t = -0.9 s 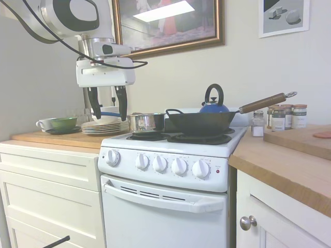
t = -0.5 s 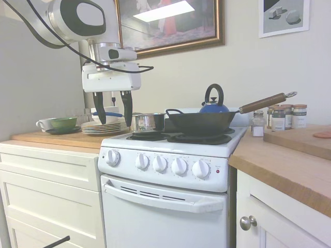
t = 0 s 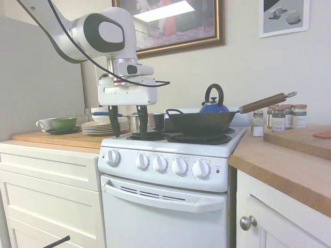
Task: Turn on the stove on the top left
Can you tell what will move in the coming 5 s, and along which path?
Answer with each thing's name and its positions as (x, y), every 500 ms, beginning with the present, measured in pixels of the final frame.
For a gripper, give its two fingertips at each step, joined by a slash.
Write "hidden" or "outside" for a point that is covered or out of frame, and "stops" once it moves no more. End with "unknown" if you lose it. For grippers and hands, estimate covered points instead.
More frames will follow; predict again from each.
gripper: (140, 136)/(120, 134) (154, 145)/(136, 144) (154, 149)/(145, 149) (154, 150)/(153, 150) (157, 153)/(157, 153) (161, 155)/(161, 155) (162, 157)/(162, 157) (157, 155)/(157, 155) (156, 156)/(156, 156) stops

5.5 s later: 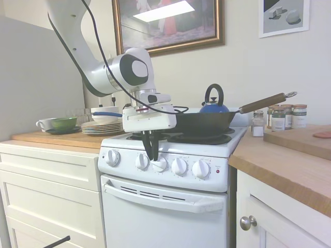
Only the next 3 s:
gripper: (153, 157)/(153, 157) (151, 159)/(151, 159) (151, 164)/(151, 164) (153, 169)/(153, 169) (147, 154)/(147, 154) (139, 147)/(139, 147) (138, 144)/(138, 144)

